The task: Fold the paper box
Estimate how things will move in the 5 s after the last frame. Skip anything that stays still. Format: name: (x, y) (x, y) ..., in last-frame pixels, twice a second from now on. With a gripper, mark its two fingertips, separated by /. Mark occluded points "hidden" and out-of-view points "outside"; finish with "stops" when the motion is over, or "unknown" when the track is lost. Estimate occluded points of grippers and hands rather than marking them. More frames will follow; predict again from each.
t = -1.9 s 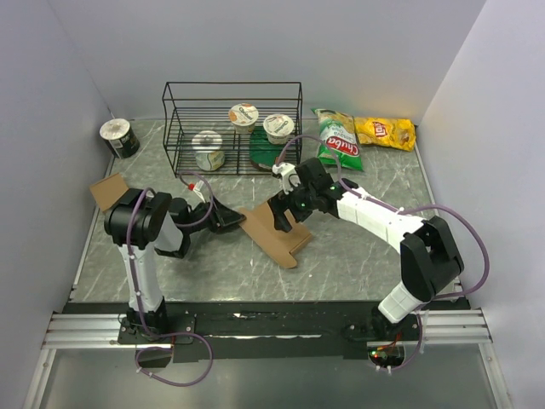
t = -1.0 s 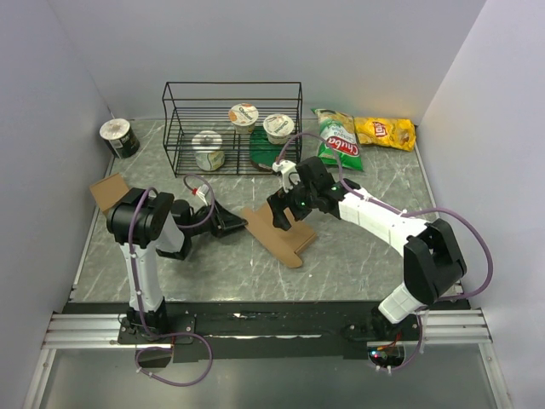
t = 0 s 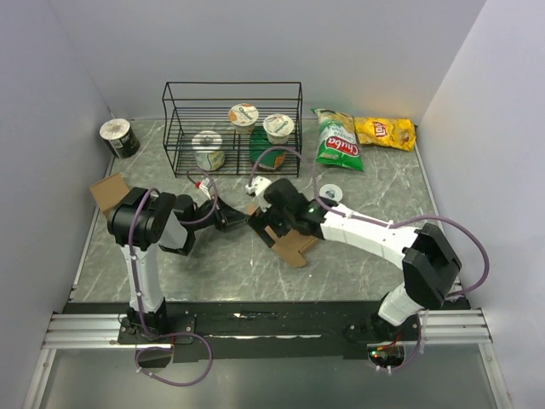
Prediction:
brown cardboard box with flaps: (283, 233) (284, 224) (284, 219) (278, 212) (277, 211) (274, 217) (271, 223) stops
robot's left gripper: (249, 216)/(249, 216) (248, 213)/(248, 213) (246, 211)/(246, 211) (244, 204)/(244, 204) (242, 207)/(245, 201) (220, 186)/(228, 184) (209, 190)/(220, 188) (215, 196)/(225, 199) (215, 192)/(226, 196) (190, 171)/(212, 168) (204, 177)/(224, 176)
robot's right gripper: (262, 237)/(281, 216) (260, 244)/(279, 223) (269, 233)/(286, 217) (271, 224)/(277, 218) (277, 220)/(277, 219) (275, 215)/(275, 215) (274, 218)/(274, 216) (274, 221)/(278, 214) (288, 220)/(309, 201) (297, 226)/(321, 213) (296, 225)/(314, 215)

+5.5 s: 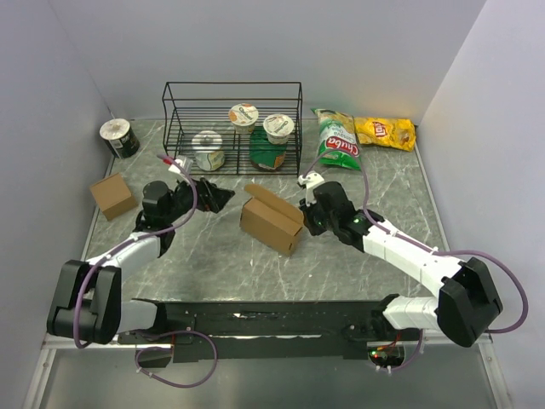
brown cardboard box with flaps: (272, 220) (269, 213) (265, 206) (261, 212) (262, 213) (268, 211) (273, 212) (276, 216) stops
robot's left gripper: (215, 185)/(233, 191) (218, 189)/(234, 200) (222, 176)/(235, 191) (224, 174)/(232, 188) (232, 186)/(235, 190) (241, 189)/(242, 190) (243, 190)/(244, 190) (245, 204)/(246, 205) stops
robot's right gripper: (305, 222)/(307, 221) (302, 210)/(303, 209) (295, 208)/(295, 208) (292, 210)/(292, 210) (293, 210)/(293, 210) (300, 205)/(300, 205) (301, 202)/(301, 202) (302, 209)/(321, 197) (308, 210)/(323, 199) (311, 212)/(321, 205) (313, 209)/(316, 207)

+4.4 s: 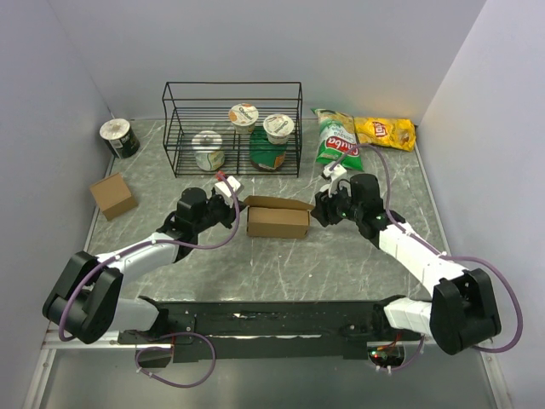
robot's left gripper: (244, 204)/(245, 205) (244, 204)/(245, 205) (242, 204)/(243, 204) (239, 202)/(240, 202) (242, 203)/(242, 203) (245, 203)/(245, 203) (247, 203)/(247, 203) (250, 203)/(250, 203) (250, 206)/(251, 206) (253, 210)/(253, 210) (254, 212)/(254, 212)
robot's right gripper: (311, 212)/(321, 205) (313, 210)/(317, 207) (309, 210)/(309, 210) (303, 209)/(303, 209) (305, 208)/(305, 208) (306, 208)/(306, 208) (307, 209)/(307, 209) (308, 209)/(308, 209) (309, 210)/(309, 210) (311, 214)/(311, 214) (312, 214)/(312, 214)

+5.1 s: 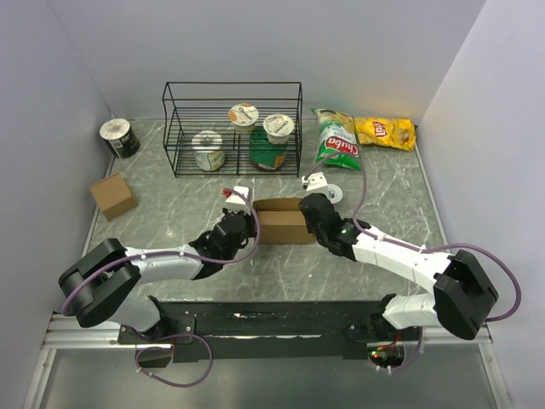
brown cardboard box with flaps: (284, 221) (285, 222) (286, 222) (287, 223) (287, 224) (288, 228) (290, 230) (291, 232) (293, 234) stops
robot's left gripper: (255, 212)/(255, 212) (256, 213)/(256, 213) (257, 213)/(257, 213) (257, 214)/(257, 214) (257, 214)/(257, 214) (260, 218)/(260, 218) (260, 218)/(261, 218) (261, 219)/(261, 219) (263, 219)/(264, 219) (252, 219)/(272, 228) (247, 229)/(271, 244)
robot's right gripper: (313, 214)/(313, 214) (314, 214)/(314, 214) (314, 214)/(314, 214) (316, 216)/(316, 216) (316, 219)/(316, 219) (310, 228)/(330, 224) (302, 213)/(324, 208) (292, 202)/(305, 197) (294, 209)/(306, 206) (297, 210)/(308, 209) (297, 212)/(308, 211)

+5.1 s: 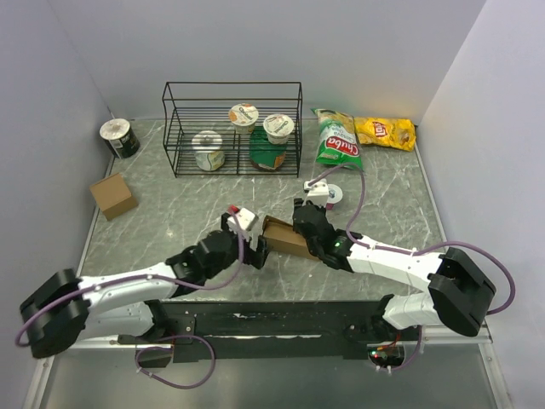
brown cardboard box with flaps: (291, 238) (290, 239) (290, 239) (290, 239) (289, 245) (285, 268) (284, 273) (284, 273) (284, 273) (282, 272) (279, 272)
robot's left gripper: (247, 229)/(271, 244) (251, 206)/(271, 212) (258, 221)/(277, 223) (263, 221)/(276, 222) (264, 223)/(274, 223) (258, 216)/(275, 217) (243, 224)/(262, 227) (243, 234)/(260, 240) (245, 233)/(261, 240) (247, 234)/(263, 242) (249, 230)/(265, 237)
robot's right gripper: (297, 212)/(308, 211) (297, 213)/(308, 212) (297, 213)/(309, 212) (296, 213)/(307, 212) (296, 215)/(307, 214) (299, 224)/(309, 222) (275, 247)/(296, 231) (284, 256)/(300, 244) (288, 249)/(296, 242) (288, 245)/(292, 242) (293, 245)/(298, 242)

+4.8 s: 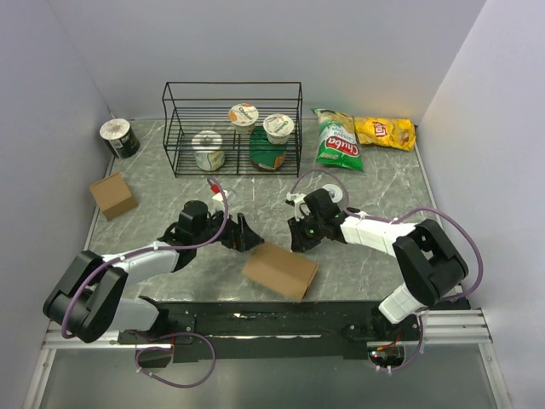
brown cardboard box with flaps: (280, 270) (277, 277) (276, 280) (276, 280) (278, 276) (282, 266) (276, 283) stops
robot's left gripper: (247, 232)/(263, 240) (244, 218)/(258, 222) (228, 208)/(244, 212) (226, 218)/(242, 221) (228, 222)/(243, 225) (232, 222)/(246, 227) (236, 222)/(248, 228) (237, 222)/(248, 226) (231, 223)/(244, 227) (226, 233)/(241, 235) (226, 235)/(240, 238)
robot's right gripper: (292, 248)/(296, 246) (286, 247)/(300, 236) (274, 275)/(289, 253) (279, 259)/(287, 249) (281, 259)/(287, 253) (286, 250)/(293, 245) (292, 245)/(299, 241) (283, 259)/(294, 247) (271, 278)/(286, 256) (265, 292)/(279, 264) (261, 297)/(272, 269)

